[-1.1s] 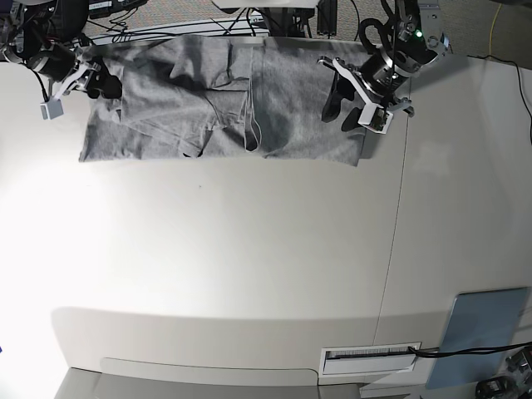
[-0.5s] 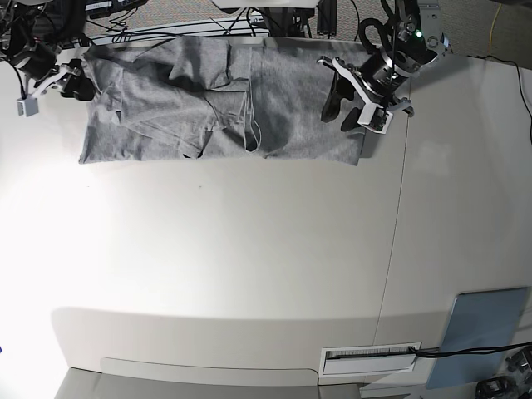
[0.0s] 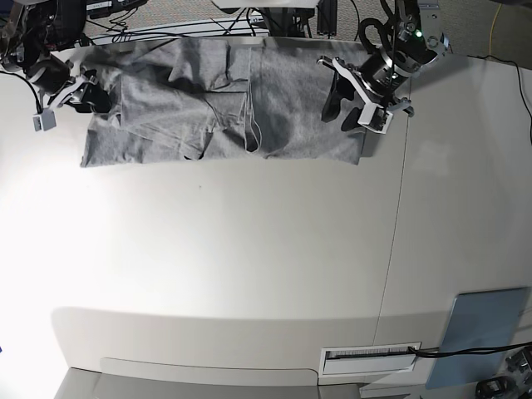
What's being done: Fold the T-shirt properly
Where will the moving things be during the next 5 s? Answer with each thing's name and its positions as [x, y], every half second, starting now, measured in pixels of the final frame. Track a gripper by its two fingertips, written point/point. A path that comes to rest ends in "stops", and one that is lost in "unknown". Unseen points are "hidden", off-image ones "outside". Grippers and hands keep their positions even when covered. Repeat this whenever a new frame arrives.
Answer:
grey T-shirt: [226, 102] [227, 102] [242, 104] [222, 107] [206, 115] [217, 120] [221, 119] [222, 119] [225, 120] [231, 122] [235, 124]
robot's left gripper: [342, 130]/[325, 121] [342, 130]/[325, 121] [342, 127]/[325, 118] [343, 110]/[327, 103] [275, 110]/[260, 101] [263, 110]/[249, 100] [263, 110]/[248, 99] [264, 113]/[249, 101] [291, 126]/[275, 116] [332, 150]/[314, 142] [311, 153]/[296, 140]
robot's right gripper: [113, 100]/[98, 101] [131, 99]/[118, 99] [153, 112]/[145, 112] [103, 115]/[100, 115] [161, 129]/[158, 130] [271, 112]/[268, 114] [292, 90]/[281, 101] [300, 100]/[287, 119] [134, 149]/[117, 156] [118, 135]/[102, 140] [118, 133]/[102, 137]

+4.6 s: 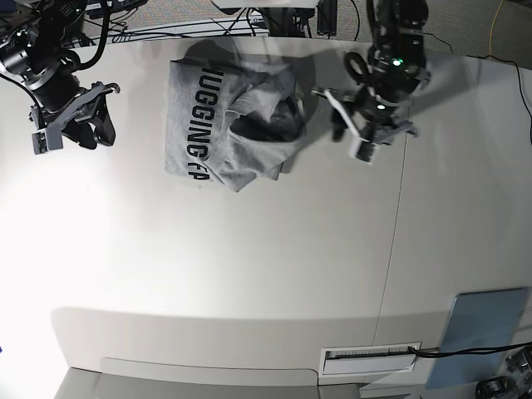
grey T-shirt: [231, 122] [236, 125] [241, 128] [255, 129] [275, 129] [275, 129] [283, 144] [285, 151] stops
robot's left gripper: [352, 149]/[334, 142] [299, 151]/[284, 137] [262, 156]/[257, 149] [370, 197]/[346, 188] [307, 114]/[307, 113] [297, 73]/[297, 73] [295, 93]/[295, 93] [333, 159]/[332, 159] [354, 157]/[354, 157] [364, 80]/[364, 80] [364, 16]/[364, 16]
robot's right gripper: [118, 134]/[103, 138] [118, 133]/[102, 137] [118, 130]/[103, 135] [119, 130]/[103, 135] [135, 144]/[131, 145] [214, 190]/[213, 190] [217, 176]/[216, 177] [239, 115]/[238, 116] [158, 126]/[158, 127] [79, 88]/[79, 88] [75, 31]/[75, 31]

